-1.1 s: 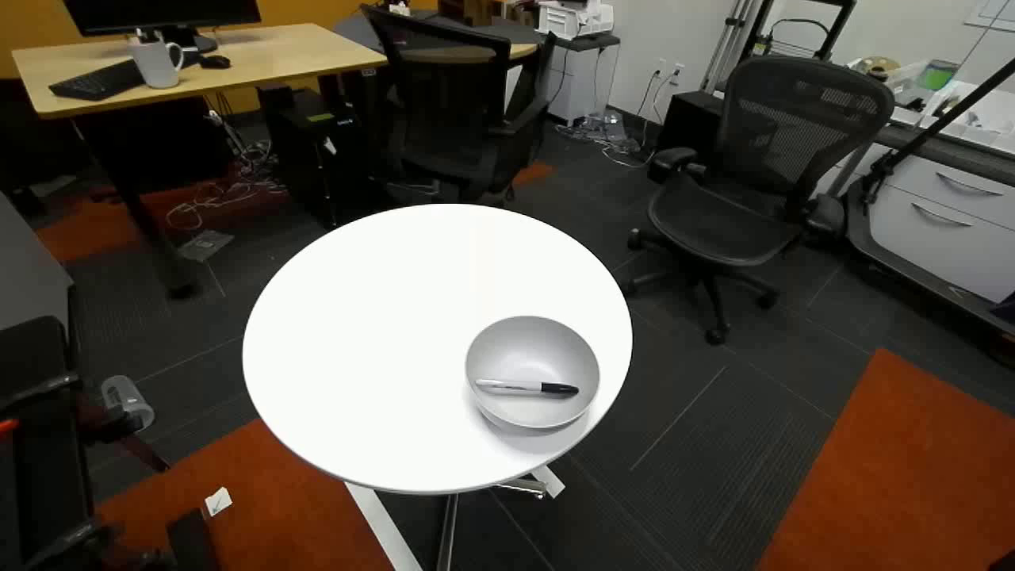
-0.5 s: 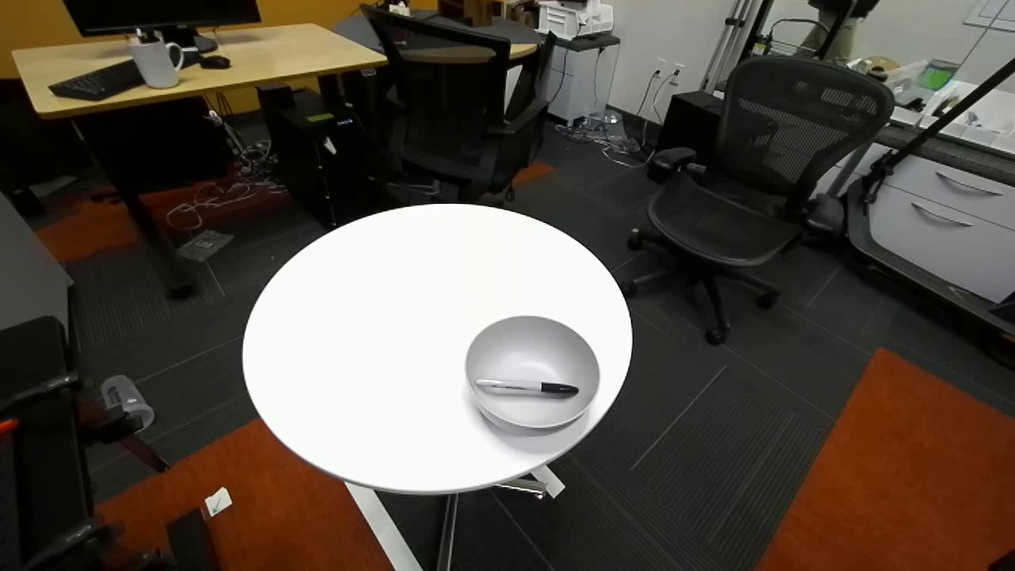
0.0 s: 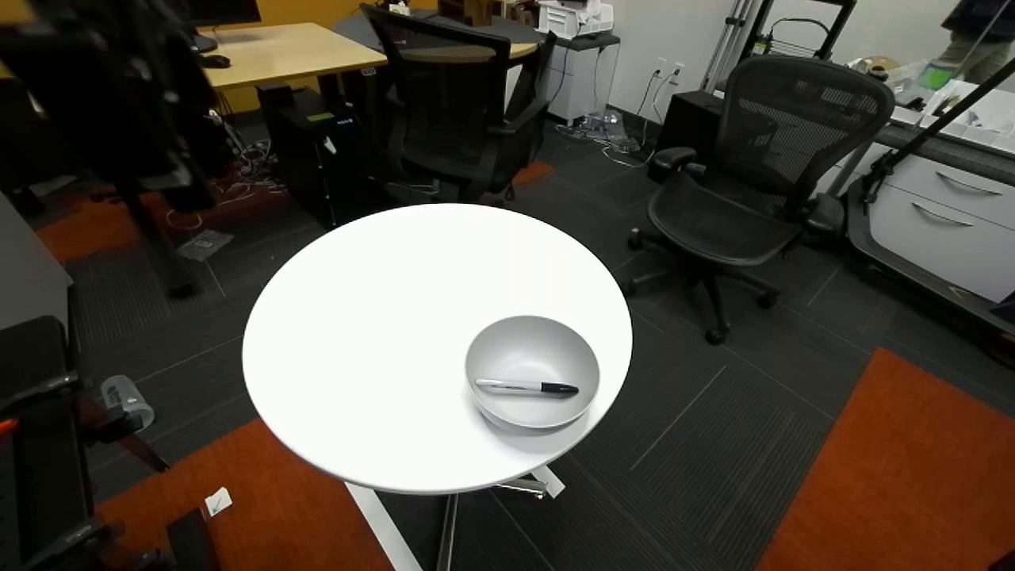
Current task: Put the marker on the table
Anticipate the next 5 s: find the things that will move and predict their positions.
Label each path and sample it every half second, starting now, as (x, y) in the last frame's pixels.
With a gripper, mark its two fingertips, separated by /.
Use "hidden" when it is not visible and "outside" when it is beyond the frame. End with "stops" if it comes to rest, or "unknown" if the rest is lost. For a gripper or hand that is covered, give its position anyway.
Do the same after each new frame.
gray marker with black cap: (527, 387) (527, 387) (527, 387) (527, 387) (527, 387) (527, 387) (527, 387) (529, 386) (541, 351) (458, 288) (371, 241)
gripper: (204, 200)/(204, 108) (402, 281)/(412, 214) (464, 334)/(475, 273) (496, 366)/(502, 308) (519, 393)/(522, 337) (537, 410)/(538, 356) (540, 421)/(540, 378) (544, 401)/(544, 389) (555, 367)/(555, 358) (547, 258)/(546, 249) (391, 258)/(392, 249)

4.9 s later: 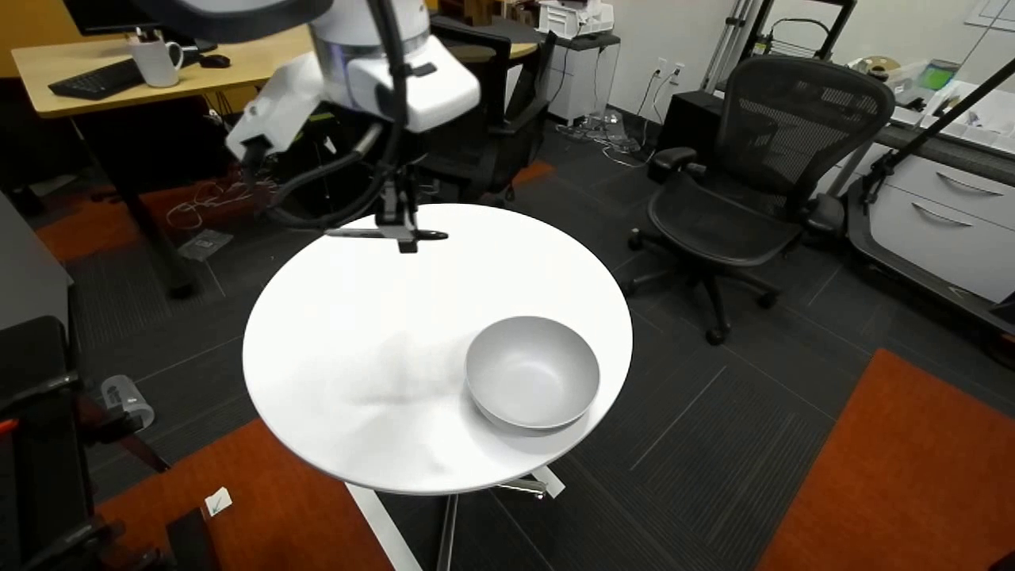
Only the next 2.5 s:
gray marker with black cap: (385, 233) (297, 294) (299, 345) (318, 376) (329, 375) (338, 374)
gripper: (412, 250)/(413, 241) (314, 311)/(318, 302) (320, 364)/(325, 355) (338, 387)/(343, 378) (336, 397)/(359, 360) (338, 344)/(366, 288)

